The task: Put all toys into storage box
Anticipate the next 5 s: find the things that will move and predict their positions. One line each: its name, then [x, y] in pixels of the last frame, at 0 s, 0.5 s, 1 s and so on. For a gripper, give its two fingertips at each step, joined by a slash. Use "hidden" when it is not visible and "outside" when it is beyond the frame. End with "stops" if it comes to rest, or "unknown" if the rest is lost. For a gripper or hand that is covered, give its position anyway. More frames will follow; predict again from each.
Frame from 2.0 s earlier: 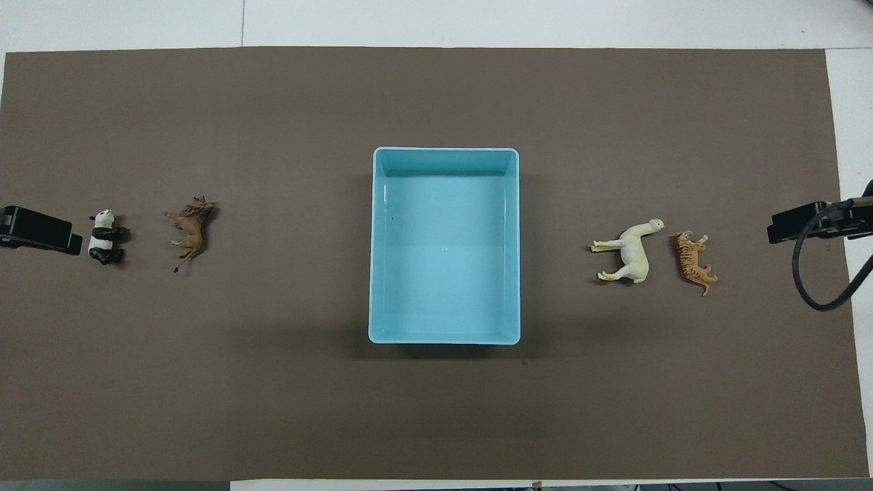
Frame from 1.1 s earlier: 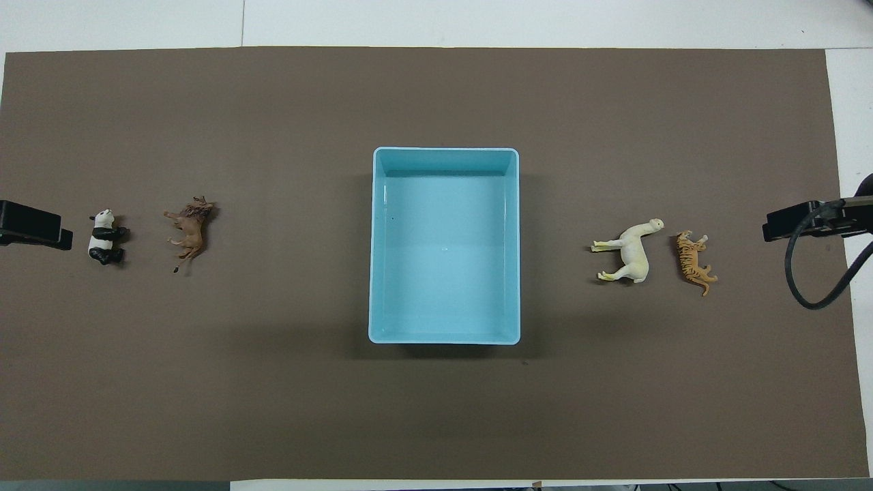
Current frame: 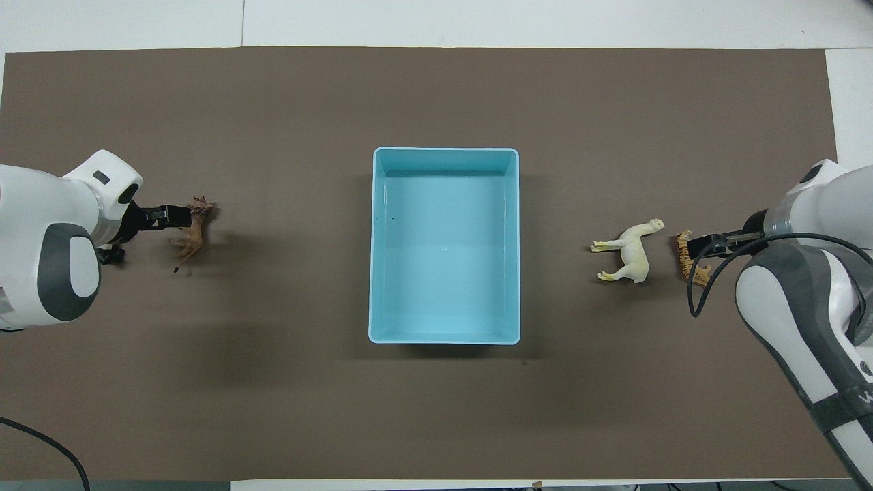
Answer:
brown toy lion: [191, 229] [191, 229] [194, 225] [196, 221] [281, 223] [408, 276] hidden [423, 303] stops
orange toy tiger: [694, 261] [694, 261] [694, 261] [694, 261] [695, 258] [703, 245] [715, 212] [659, 202] hidden hidden hidden
robot's left gripper: [184, 219]/[134, 226] [214, 237]/[168, 244] [209, 237]/[180, 241] [209, 231]/[191, 235] [298, 221]/[279, 231] [433, 287]/[414, 300] [438, 309]/[421, 319] [437, 307]/[412, 323] [387, 281]/[337, 311] [213, 248]/[155, 264] [126, 236]/[69, 239]
robot's right gripper: [747, 248]/[693, 253] [731, 255]/[680, 260] [718, 258]/[669, 262] [713, 260]/[667, 264] [705, 261]/[674, 264] [713, 247]/[698, 248] [719, 215]/[703, 215] [670, 201]/[654, 198] [564, 219]/[548, 214] [480, 242]/[465, 236] [479, 249]/[466, 244]

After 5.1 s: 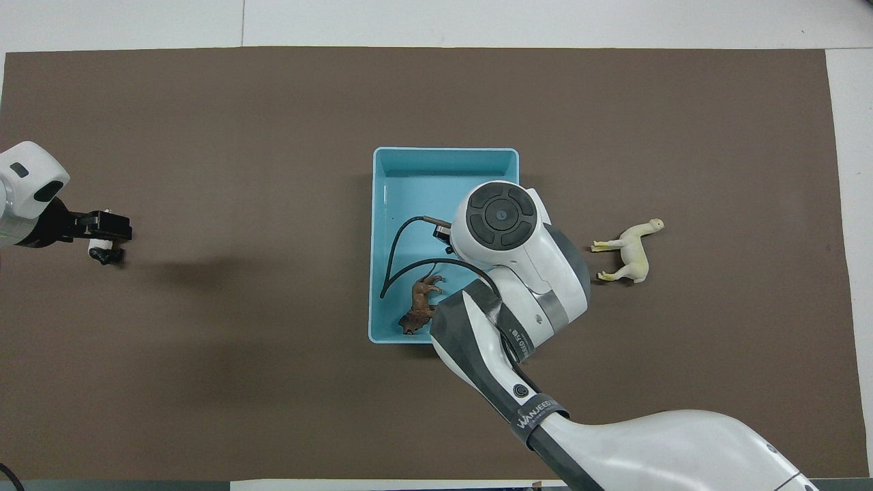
toy panda: [105, 237] [105, 237] [105, 237] [106, 237] [132, 231] [218, 215] [397, 252] [427, 264] [434, 255] stops
cream toy llama: [630, 252] [630, 252] [630, 252] [630, 252] [630, 252] [630, 252] [633, 250] [646, 243] [619, 227] [537, 216] [463, 226]
robot's left gripper: [124, 232]/[68, 235] [112, 229]/[59, 227] [126, 231]/[77, 229] [129, 237]/[92, 235] [127, 228]/[103, 228] [229, 215]/[202, 222] [403, 249]/[378, 264] [418, 272]/[392, 288] [406, 263]/[357, 292] [210, 233]/[144, 262] [105, 247]/[29, 263]
robot's right gripper: [479, 252]/[466, 247] [546, 229]/[495, 210] [688, 189]/[627, 183] [674, 237]/[622, 237] [678, 254]/[628, 255] [671, 250]/[623, 251] [650, 250]/[627, 251] [650, 251]/[630, 251] [688, 203]/[666, 202] [564, 205]/[542, 200] [476, 224]/[456, 219]

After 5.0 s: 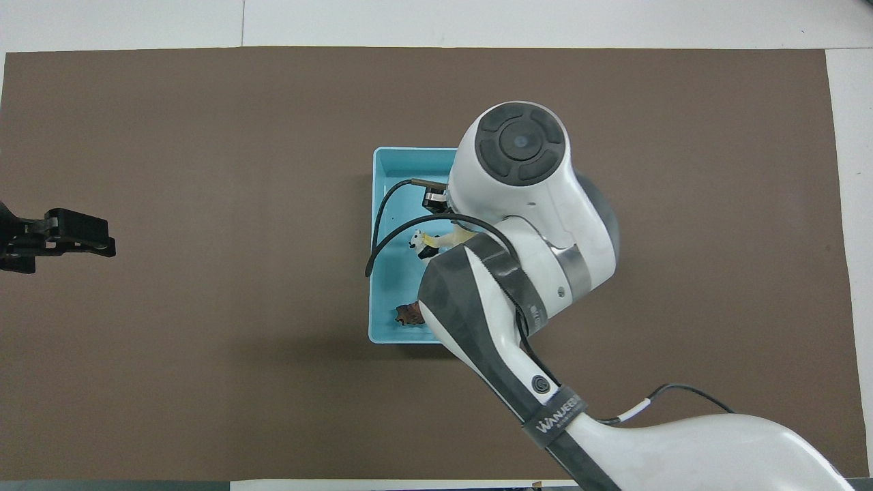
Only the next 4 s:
cream toy llama: [464, 225] [450, 236] stops
robot's left gripper: [107, 247]/[31, 263] [116, 227]/[42, 240] [118, 237]/[44, 247] stops
robot's right gripper: [480, 222]/[459, 217] [460, 242]/[432, 236] [541, 203]/[484, 192] [742, 175]/[673, 177] [840, 222]/[767, 217] [828, 236]/[758, 231] [833, 234]/[762, 231] [846, 222]/[774, 219] [846, 221]/[775, 218]

